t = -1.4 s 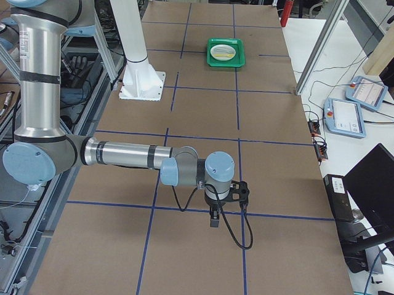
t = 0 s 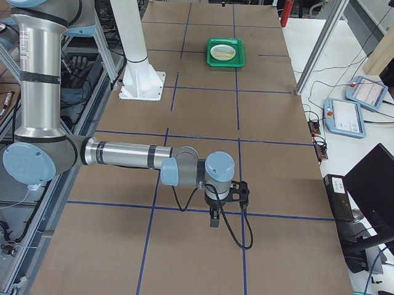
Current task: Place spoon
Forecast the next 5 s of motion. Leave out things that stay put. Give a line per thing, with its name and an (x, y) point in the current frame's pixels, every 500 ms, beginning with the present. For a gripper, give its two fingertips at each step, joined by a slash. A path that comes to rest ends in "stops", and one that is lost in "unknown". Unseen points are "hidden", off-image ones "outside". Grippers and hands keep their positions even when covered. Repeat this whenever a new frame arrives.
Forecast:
robot's left gripper: (224, 5)/(222, 10) (226, 29)/(225, 34) (223, 47)/(223, 53) (220, 53)/(220, 57) (220, 54)/(220, 57) (219, 56)/(219, 59) (219, 56)/(219, 60) (219, 57)/(219, 59) (219, 57)/(219, 59) (218, 56)/(218, 58) (221, 53)/(221, 54)

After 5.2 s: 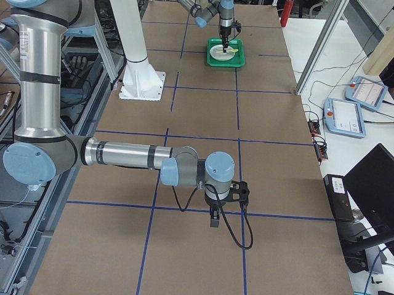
yellow spoon: (228, 50) (228, 55) (228, 60) stops
robot's left gripper: (223, 54)/(223, 55) (225, 59)/(226, 61) (222, 64)/(223, 65) (222, 64)/(223, 66) (222, 63)/(223, 66) (227, 56)/(228, 59) (230, 36)/(231, 43) (230, 13)/(228, 21) outside/(217, 0) outside outside

